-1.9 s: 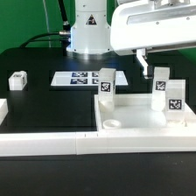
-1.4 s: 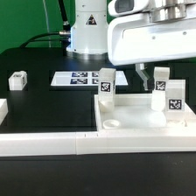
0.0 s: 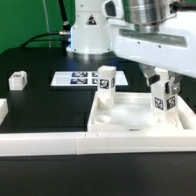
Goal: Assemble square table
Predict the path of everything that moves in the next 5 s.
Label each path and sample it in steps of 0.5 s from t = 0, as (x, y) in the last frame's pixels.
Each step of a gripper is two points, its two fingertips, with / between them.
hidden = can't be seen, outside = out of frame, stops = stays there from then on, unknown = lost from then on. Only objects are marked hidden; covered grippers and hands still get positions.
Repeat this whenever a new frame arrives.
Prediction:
white table leg: (165, 101) (175, 102) (181, 102) (182, 102) (182, 102) (182, 101) (180, 101) (179, 102) (179, 102) (176, 102) (174, 103)
white square tabletop: (135, 112) (138, 114) (140, 115) stops
gripper: (157, 87)/(170, 91) (174, 85)/(176, 91) (186, 85)/(182, 92) (174, 82)/(182, 94) (166, 82)/(193, 95) (159, 91)/outside (168, 93)/(187, 98) (171, 94)/(182, 100) (177, 93)/(179, 98) (176, 89)/(188, 102) (169, 90)/(194, 103)

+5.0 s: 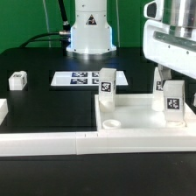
white table leg: (174, 103) (174, 103) (176, 103) (176, 103) (178, 102) (173, 103) (173, 103) (173, 103) (176, 103) (179, 103) (179, 104)
gripper: (169, 90)/(194, 103) (164, 95)/outside (173, 97)/(187, 101) (176, 97)/(184, 102) (191, 100)/(190, 103) (173, 94)/(192, 103) (164, 95)/(193, 103) (161, 96)/(193, 102) (170, 97)/(183, 102) (177, 97)/(178, 101) (175, 96)/(187, 102)

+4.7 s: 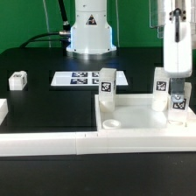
gripper: (178, 98)/(179, 100) (171, 95)/(194, 101) (162, 95)/outside (169, 96)/(191, 99) (173, 96)/(182, 100) (179, 96)/(181, 100) (166, 98)/(194, 104) (160, 100)/outside (170, 101)/(187, 103) (175, 100)/(181, 104) (179, 100)/(180, 104)

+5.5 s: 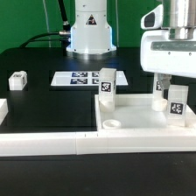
white table leg: (177, 106) (177, 106) (180, 106) (177, 105) (175, 105) (176, 106) (176, 106) (177, 106) (177, 107) (174, 107) (170, 107)
white square tabletop: (141, 115) (141, 115) (141, 115) (141, 114) (140, 114) (139, 114) (139, 114) (140, 114) (141, 115) (139, 114) (136, 113)
gripper: (171, 99)/outside (164, 102)/outside (173, 103)/(192, 106) (170, 103)/(183, 107) (173, 101)/(177, 104) (169, 101)/(187, 106) (165, 100)/outside (169, 101)/outside (172, 101)/(188, 104) (173, 100)/(180, 105) (174, 101)/(174, 106)

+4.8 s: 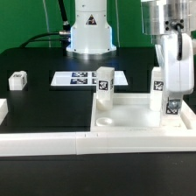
white table leg: (171, 107) (168, 107) (165, 106) stops
gripper: (173, 101)/(175, 106) (173, 101)/(170, 106) (172, 100)/(166, 108) (173, 98)/(164, 110) (169, 96)/(162, 106) (147, 59)/(152, 60) (139, 62)/(158, 62) (69, 59)/(98, 57) (66, 59)/(101, 58) (13, 64)/(46, 65) outside/(29, 70)

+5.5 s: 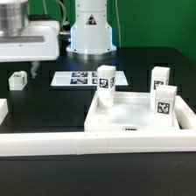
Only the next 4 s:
white table leg: (18, 81) (18, 81) (18, 81) (18, 81) (19, 81) (19, 78) (20, 73) (30, 50) (32, 43)
gripper: outside/(23, 78) outside/(22, 69) outside/(23, 72) outside/(25, 75) (5, 81)/(30, 79) (12, 80)/(23, 80) (12, 80)/(23, 80) (24, 48)/(36, 48) (20, 51)/(33, 50)

